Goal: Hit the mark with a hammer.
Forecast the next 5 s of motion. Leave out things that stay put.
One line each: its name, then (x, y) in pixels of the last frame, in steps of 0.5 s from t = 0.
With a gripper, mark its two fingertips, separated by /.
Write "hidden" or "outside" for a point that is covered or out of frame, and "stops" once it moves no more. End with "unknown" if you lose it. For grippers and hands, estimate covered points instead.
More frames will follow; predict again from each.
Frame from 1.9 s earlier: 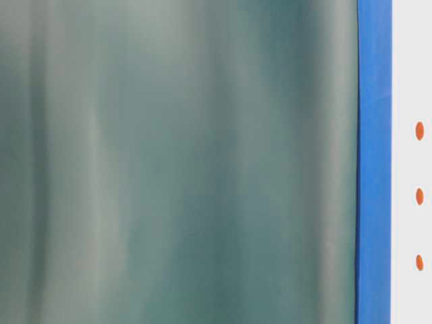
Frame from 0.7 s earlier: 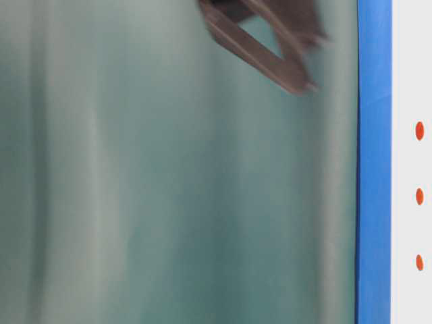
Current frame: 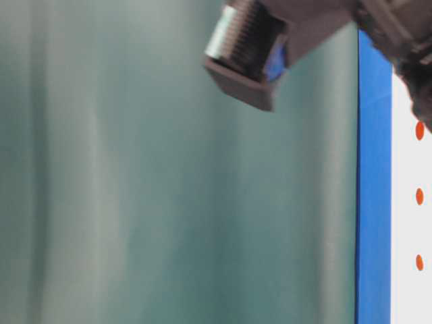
wooden mallet: hidden hidden hidden hidden (307, 230) (262, 215) (229, 205) (216, 203) (208, 202) stops
robot's left gripper: outside outside outside outside outside outside outside outside outside outside (159, 321)/outside
robot's right gripper: outside outside outside (418, 177)/(413, 179) (322, 186)/(322, 186) (284, 187)/(281, 186) (227, 202)/(218, 202) (225, 200)/(214, 200) (217, 202)/(206, 202) stops

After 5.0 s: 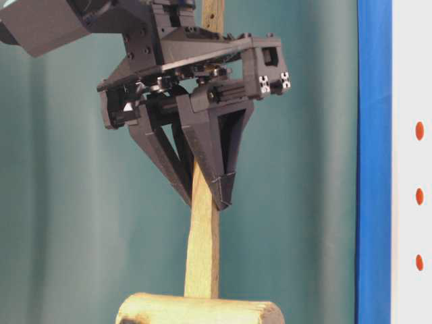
wooden mallet: (205, 202) (206, 202) (208, 201) (216, 201) (236, 201) (254, 204) (260, 207) (259, 207) (258, 207) (270, 204) (274, 173)
robot's left gripper: (159, 323)/outside (171, 300)/(109, 323) (166, 305)/(133, 317) (171, 305)/(138, 316) (177, 306)/(149, 317) (184, 307)/(186, 323) (182, 310)/outside (181, 309)/outside (179, 309)/outside (173, 301)/outside outside
robot's right gripper: (216, 202)/(205, 201) (215, 202)/(204, 201) (218, 201)/(208, 201) (230, 199)/(218, 199) (259, 192)/(199, 192) (256, 171)/(218, 175) (295, 185)/(262, 179) (279, 189)/(275, 188) (280, 188)/(277, 188) (284, 188)/(281, 187) (289, 136)/(287, 136)

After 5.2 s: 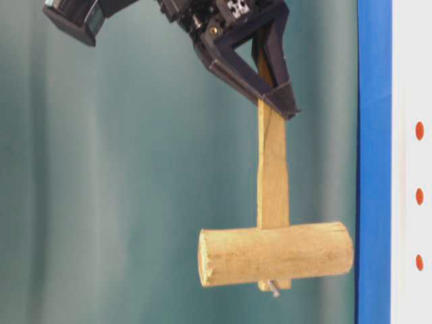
wooden mallet: (273, 155) (274, 164) (266, 179) (370, 172) (331, 164) (285, 136) (299, 117) (286, 94) (273, 70) (375, 49) (296, 62)
robot's right gripper: (286, 112)/(284, 112) (288, 122)/(287, 121) (278, 145)/(277, 144) (403, 140)/(400, 138) (347, 143)/(345, 141) (286, 94)/(285, 94) (404, 71)/(401, 70) (319, 65)/(318, 64) (290, 19)/(290, 19) outside (313, 10)/(313, 10)

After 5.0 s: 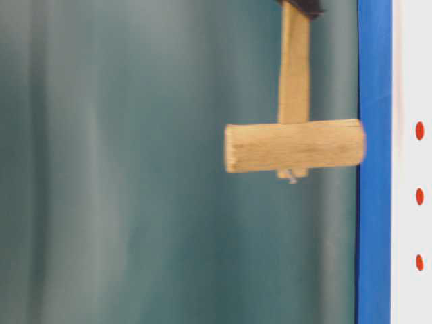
wooden mallet: (295, 62) (292, 79) (292, 154) (291, 188) (290, 189) (290, 189) (290, 190) (296, 193) (315, 201) (319, 203) (306, 200)
robot's left gripper: outside outside outside outside outside (229, 269)/(236, 286) (234, 271)/(239, 280) (234, 271)/(238, 279) (243, 274)/(246, 282) (263, 278)/(244, 276) (272, 290)/(230, 276)
robot's right gripper: (313, 9)/(312, 10) (304, 20)/(304, 20) (302, 122)/(301, 121) (302, 155)/(301, 154) (303, 155)/(302, 154) (303, 155)/(302, 154) (304, 155)/(303, 153) (302, 154)/(302, 153) (296, 164)/(291, 149) (299, 163)/(287, 152) (306, 158)/(280, 155)

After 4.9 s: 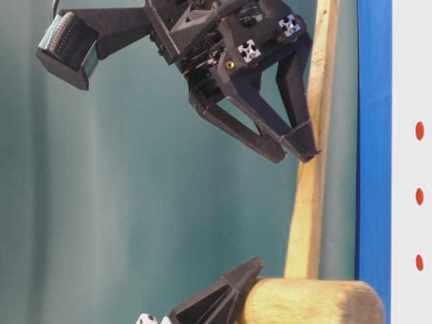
wooden mallet: (308, 199) (295, 202) (297, 200) (298, 199) (296, 184) (302, 129) (302, 126) (326, 144) (383, 192) (429, 229) hidden
robot's left gripper: (272, 287)/(233, 274) (262, 296)/(217, 282) (264, 295)/(219, 281) (275, 291)/(212, 270) (275, 297)/(202, 275) outside outside outside outside outside outside
robot's right gripper: (305, 159)/(280, 155) (340, 158)/(307, 159) (332, 156)/(325, 157) (332, 156)/(325, 157) (329, 144)/(322, 145) (318, 73)/(313, 76) (312, 61)/(308, 64) (343, 51)/(340, 56) outside/(430, 80) outside outside

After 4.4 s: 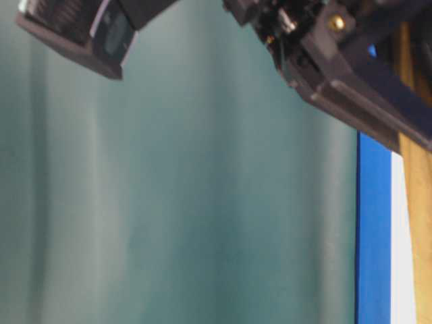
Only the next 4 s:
robot's right gripper: outside outside outside outside outside (357, 136)/(343, 136) (278, 91)/(282, 93) outside outside

